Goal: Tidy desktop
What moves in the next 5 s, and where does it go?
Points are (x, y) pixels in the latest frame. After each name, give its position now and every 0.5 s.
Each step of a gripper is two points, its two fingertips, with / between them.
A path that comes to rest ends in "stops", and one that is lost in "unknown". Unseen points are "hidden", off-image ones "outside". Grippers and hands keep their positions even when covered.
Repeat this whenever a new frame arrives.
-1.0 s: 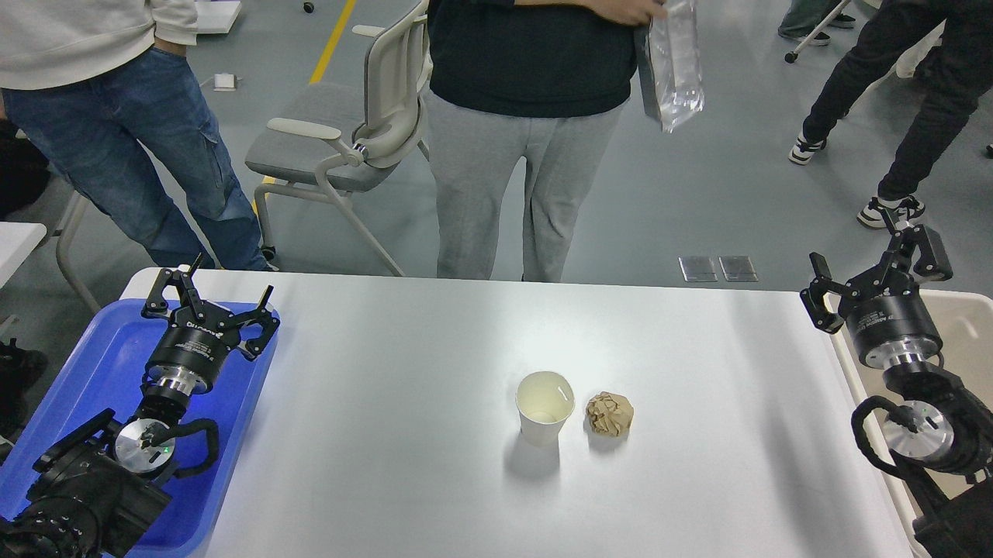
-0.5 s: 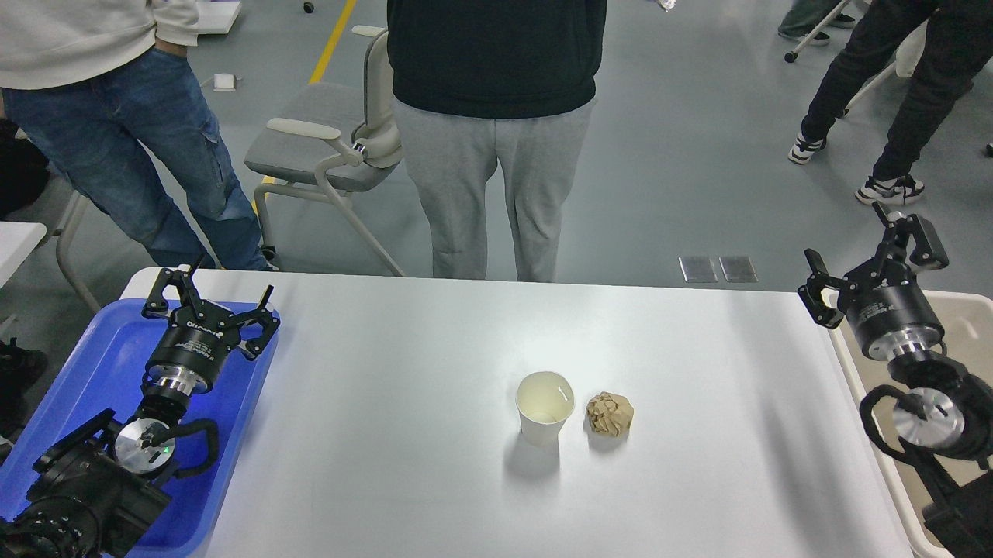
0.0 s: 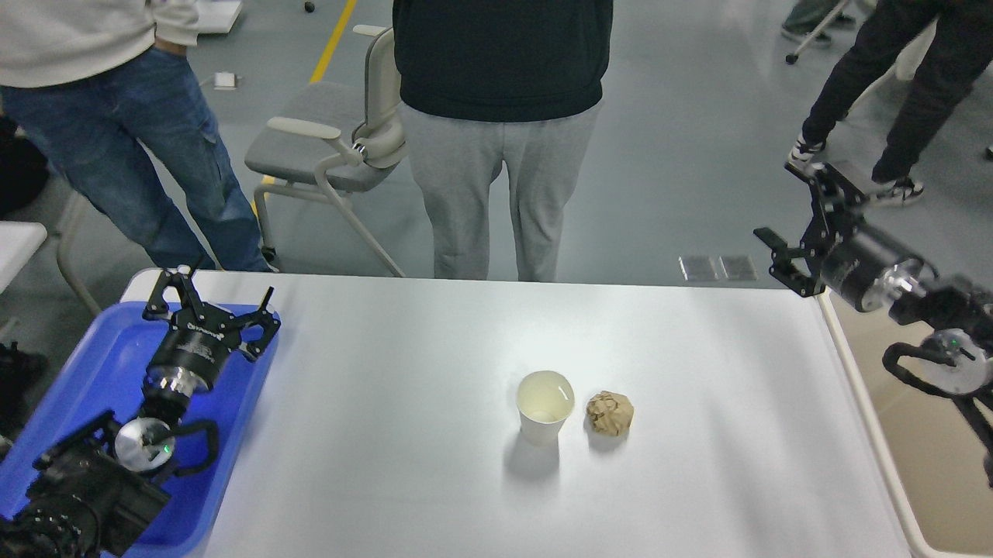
white paper cup: (543, 406) (543, 406) (543, 406) (543, 406) (532, 403) (538, 376) (592, 309) (656, 242) (805, 235) (893, 310) (980, 385)
silver foil bag: hidden hidden (650, 2) (612, 2) (591, 8) (589, 6) (592, 4) (597, 2) stops
robot's right gripper: (776, 154)/(753, 216) (608, 296)/(652, 308) (545, 385)/(592, 360) (553, 399)/(556, 397) (542, 398)/(542, 398) (546, 380)/(546, 380) (582, 276)/(582, 276) (633, 224)/(633, 224) (879, 210)/(879, 210) outside outside

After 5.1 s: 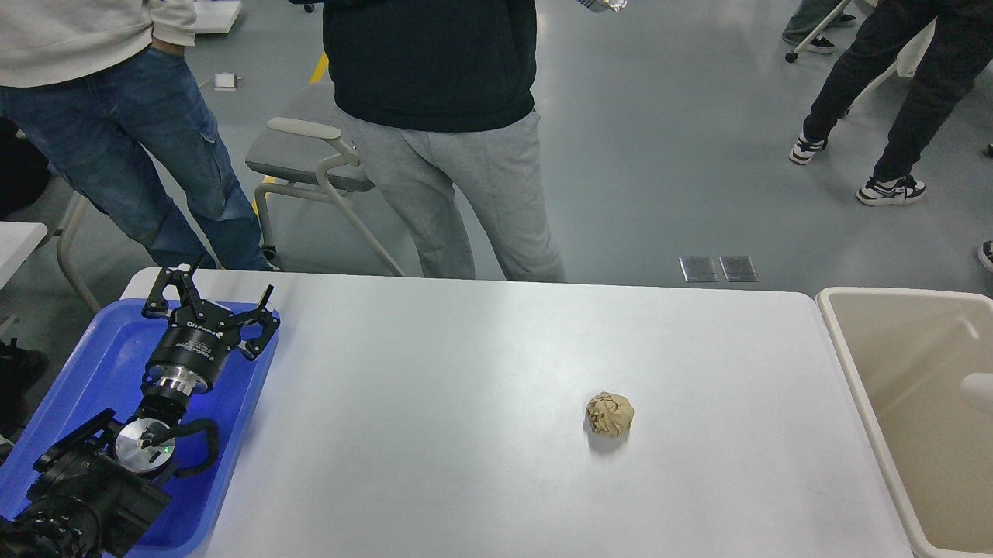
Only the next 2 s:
robot's right gripper: outside outside outside outside (926, 256)/(866, 296)

